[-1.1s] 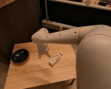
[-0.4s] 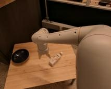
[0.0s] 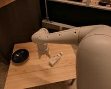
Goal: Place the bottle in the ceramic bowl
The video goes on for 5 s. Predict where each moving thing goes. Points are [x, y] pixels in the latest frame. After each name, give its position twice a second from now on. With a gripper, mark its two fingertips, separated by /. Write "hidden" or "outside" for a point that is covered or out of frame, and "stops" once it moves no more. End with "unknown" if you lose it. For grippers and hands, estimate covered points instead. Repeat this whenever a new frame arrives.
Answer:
robot's right gripper: [39, 58]/[50, 57] [39, 58]/[50, 57] [39, 58]/[50, 57] [48, 54]/[58, 56] [52, 55]/[61, 59] [53, 56]/[61, 61] [53, 56]/[61, 61] [52, 56]/[60, 61] [51, 56]/[59, 60] [50, 57]/[58, 61] [49, 58]/[57, 62]

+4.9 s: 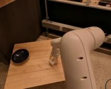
small white bottle: [55, 59] [52, 59] [41, 53] [28, 48] [18, 50] [18, 53] [18, 55] [18, 56] [20, 55] [23, 57] [23, 56]
robot's right gripper: [49, 58]/[57, 62] [49, 58]/[53, 59] [41, 52]/[43, 52] [29, 47]/[31, 47] [18, 50]/[20, 49] [16, 53]/[17, 52] [18, 56]/[20, 55] [19, 56]/[22, 55] [16, 57]/[25, 54] [17, 57]/[27, 54] [17, 57]/[27, 54]

